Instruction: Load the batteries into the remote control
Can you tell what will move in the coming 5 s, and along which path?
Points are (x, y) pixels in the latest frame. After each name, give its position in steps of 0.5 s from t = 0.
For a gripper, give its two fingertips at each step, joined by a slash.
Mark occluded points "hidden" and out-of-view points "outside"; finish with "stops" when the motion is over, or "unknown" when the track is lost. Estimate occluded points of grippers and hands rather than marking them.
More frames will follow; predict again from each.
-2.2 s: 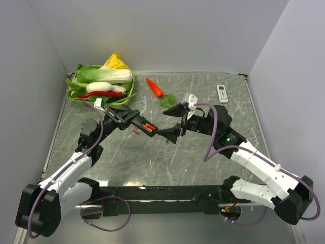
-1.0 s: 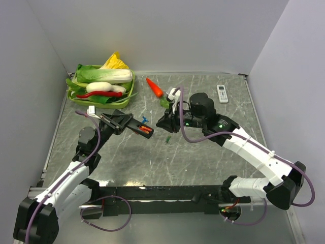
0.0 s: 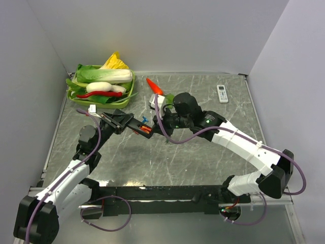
robot's left gripper: (133, 115)/(133, 114) (133, 114)/(133, 113) (133, 114)/(133, 112) (133, 113)/(133, 111) (133, 113)/(133, 112) (135, 114)/(135, 112) (135, 114)/(135, 113) (135, 115)/(134, 113) (135, 115)/(135, 114) (137, 116)/(137, 115) (139, 113)/(139, 112)
robot's right gripper: (151, 131)/(152, 128) (150, 130)/(151, 128) (150, 129)/(150, 129) (150, 128)/(150, 128) (150, 128)/(150, 127) (148, 125)/(150, 121) (145, 127)/(148, 122) (144, 127)/(147, 123) (145, 127)/(147, 124) (141, 122)/(147, 114) (159, 133)/(157, 120)

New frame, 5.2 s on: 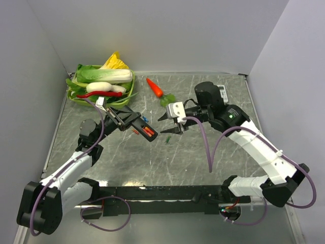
robot's right gripper: (160, 132)/(158, 121) (156, 133)/(154, 128) (154, 137)/(152, 132) (154, 137)/(151, 132) (152, 139)/(149, 133) (151, 138)/(149, 134) (148, 135)/(148, 135) (144, 131)/(144, 131) (148, 124)/(149, 117) (152, 135)/(153, 130) (151, 131)/(154, 126)

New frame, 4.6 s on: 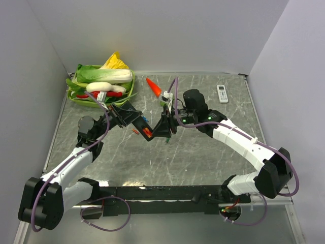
black remote control: (139, 121) (140, 121) (139, 121) (139, 120) (138, 123) (143, 128) (148, 128) (157, 128) (171, 127) (198, 122) (208, 121)
robot's left gripper: (141, 112)/(142, 112) (142, 113)/(142, 113) (142, 111)/(142, 112) (142, 111)/(143, 112) (142, 114)/(142, 114) (144, 119)/(145, 119) (153, 119)/(153, 119) (155, 118)/(156, 122) (146, 107)/(155, 112) (180, 148)/(194, 156) (188, 175)/(200, 187)
robot's right gripper: (151, 135)/(153, 130) (152, 131)/(155, 125) (151, 134)/(153, 129) (151, 134)/(152, 131) (153, 138)/(161, 129) (156, 138)/(166, 129) (146, 136)/(152, 128) (150, 133)/(150, 132) (169, 129)/(171, 129) (199, 121)/(201, 122) (207, 121)/(209, 122)

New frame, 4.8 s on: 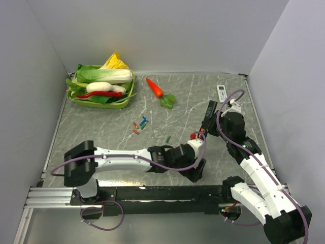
black remote control: (207, 120) (209, 122) (209, 123) (208, 122) (198, 129) (192, 142) (191, 145) stops
black battery cover: (197, 198) (197, 198) (197, 198) hidden (164, 161) stops
robot's left gripper: (187, 166)/(201, 176) (188, 186)/(198, 198) (192, 189)/(201, 199) (185, 183)/(187, 185) (164, 151)/(164, 151) (164, 148)/(171, 151) (158, 140)/(166, 143) (146, 133)/(158, 135) (130, 135)/(142, 133) (129, 135)/(141, 132) (132, 135)/(143, 133)
robot's right gripper: (204, 122)/(206, 123) (207, 122)/(210, 123) (208, 124)/(210, 125) (205, 123)/(208, 124) (193, 132)/(195, 132) (189, 143)/(191, 144) (186, 146)/(190, 148) (193, 143)/(202, 145) (167, 149)/(172, 146) (164, 157)/(168, 153) (167, 157)/(167, 157)

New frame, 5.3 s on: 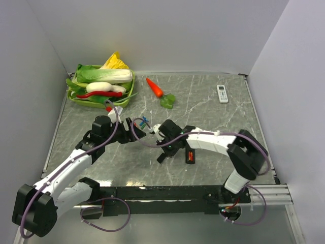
black battery cover: (162, 158) (159, 137) (158, 135) (156, 135) (157, 136) (156, 135) (152, 137) (152, 136) (162, 141) hidden hidden
robot's left gripper: (135, 135)/(145, 134) (151, 135)/(155, 135) (158, 132)/(159, 131) (161, 131)/(160, 130) (161, 132)/(161, 131) (159, 129)/(161, 128) (153, 132)/(156, 132) (152, 131)/(156, 132) (163, 135)/(166, 136) (179, 140)/(183, 143) (184, 145)/(187, 148)
robot's right gripper: (167, 155)/(167, 155) (163, 133)/(163, 133) (162, 129)/(162, 129) (161, 127)/(161, 127) (161, 128)/(161, 128) (169, 132)/(177, 123) (188, 143)/(200, 145) (181, 153)/(191, 156) (176, 150)/(187, 153) (207, 137)/(219, 143) (210, 136)/(222, 143)

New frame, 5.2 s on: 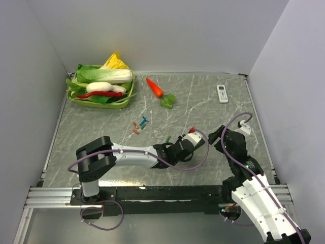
robot's right gripper: (210, 135)/(222, 142) (209, 135)/(221, 141) (209, 134)/(220, 140) (208, 133)/(219, 140) (208, 134)/(219, 140) (207, 133)/(219, 139) (207, 133)/(218, 138) stops

